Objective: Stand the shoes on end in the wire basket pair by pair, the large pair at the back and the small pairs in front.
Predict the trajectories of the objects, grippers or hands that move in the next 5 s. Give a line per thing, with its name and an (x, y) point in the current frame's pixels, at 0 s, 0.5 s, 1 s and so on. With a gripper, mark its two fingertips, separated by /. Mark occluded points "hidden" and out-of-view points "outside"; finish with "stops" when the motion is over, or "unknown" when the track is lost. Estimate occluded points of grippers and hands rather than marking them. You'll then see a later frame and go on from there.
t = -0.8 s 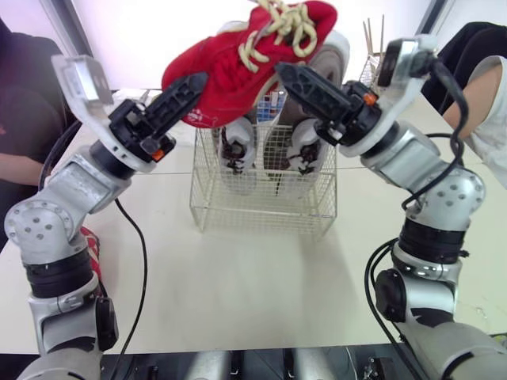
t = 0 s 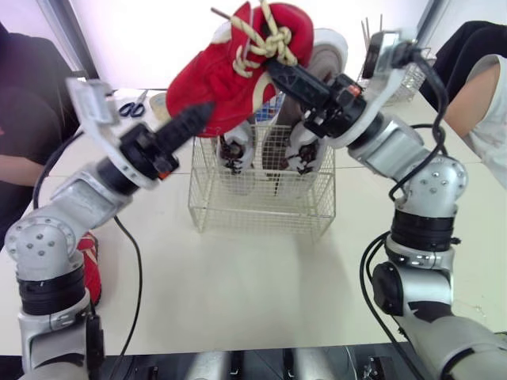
small red shoe with cream laces: (240, 70) (292, 136) (306, 183) (285, 190) (277, 190) (274, 190) (273, 190) (269, 191) (279, 191) stops
small red shoe with cream laces: (75, 272) (75, 272) (75, 272) (75, 272) (74, 272) (70, 276) (68, 277) (61, 283) (105, 144) (173, 149) (210, 162)
left gripper: (202, 105)/(215, 104) (174, 137)/(190, 149) (167, 145)/(185, 159) (165, 149)/(183, 164) (122, 168)/(149, 180) (48, 214)/(81, 217) (57, 240)/(64, 241) (57, 249)/(62, 254) (74, 105)/(80, 110) (152, 119)/(159, 124) (194, 135)/(201, 146)
right gripper: (273, 61)/(265, 64) (313, 114)/(310, 130) (318, 158)/(318, 180) (326, 162)/(332, 203) (317, 109)/(325, 169) (271, 114)/(292, 180) (273, 108)/(292, 176) (279, 104)/(295, 172) (281, 103)/(294, 170) (283, 105)/(294, 171) (286, 105)/(294, 170)

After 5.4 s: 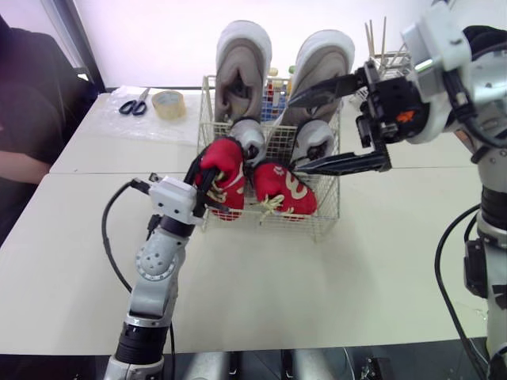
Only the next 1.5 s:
small red shoe with cream laces: (223, 178) (232, 184) (237, 188) (223, 186)
left gripper: (208, 150)/(216, 168) (215, 162)/(230, 180) (213, 171)/(237, 192) (185, 170)/(223, 201)

